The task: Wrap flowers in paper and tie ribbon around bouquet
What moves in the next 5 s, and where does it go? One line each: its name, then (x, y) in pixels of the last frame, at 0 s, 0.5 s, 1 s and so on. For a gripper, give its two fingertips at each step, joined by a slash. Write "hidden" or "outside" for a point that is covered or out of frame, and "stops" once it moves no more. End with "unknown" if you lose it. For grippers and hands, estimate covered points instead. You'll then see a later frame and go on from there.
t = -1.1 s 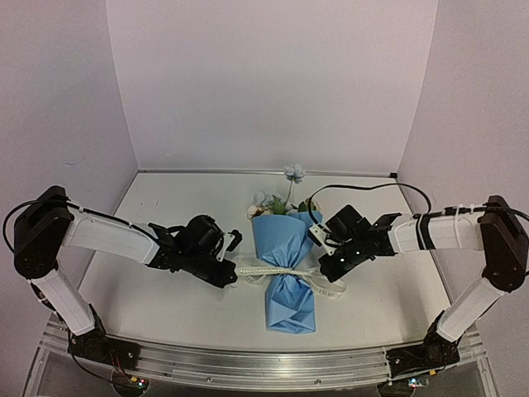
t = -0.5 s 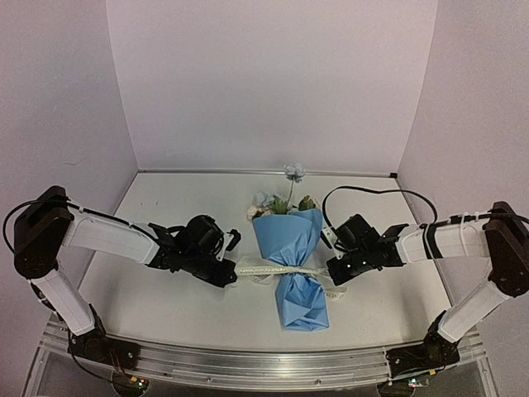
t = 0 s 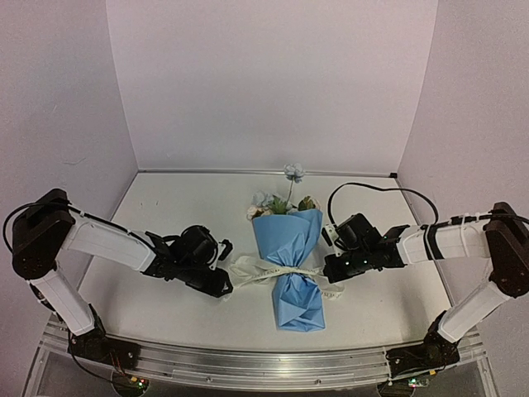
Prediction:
left gripper: (231, 293)/(232, 288) (252, 290)/(256, 282) (275, 287)/(280, 276) (278, 288)/(283, 275) (275, 289)/(281, 277) (273, 289)/(280, 277) (275, 288)/(281, 278) (258, 276)/(264, 268) (241, 264)/(246, 259) (248, 270)/(252, 265) (236, 266)/(239, 261)
right gripper: (324, 272)/(326, 276) (323, 270)/(325, 274) (321, 268)/(323, 272) (324, 266)/(327, 271) (333, 264)/(337, 270) (341, 267)/(345, 272) (344, 268)/(347, 273) (342, 275)/(345, 279) (335, 283)/(338, 287) (329, 286)/(330, 290) (334, 286)/(336, 291)

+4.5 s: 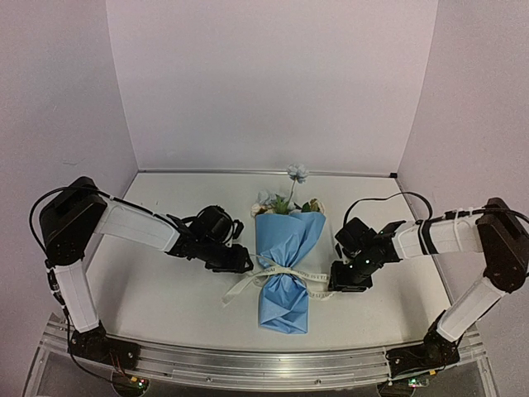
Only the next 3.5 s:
left gripper: (249, 270)/(253, 265) (237, 266)/(240, 261) (225, 262)/(227, 257) (215, 263)/(217, 259) (210, 265)/(212, 261) (207, 265)/(209, 261) (222, 254)/(229, 246) (210, 218)/(221, 203)
right gripper: (328, 286)/(330, 290) (334, 286)/(335, 291) (339, 286)/(341, 291) (342, 285)/(343, 290) (345, 283)/(346, 287) (347, 281)/(349, 285) (341, 283)/(350, 286) (345, 273)/(358, 277)

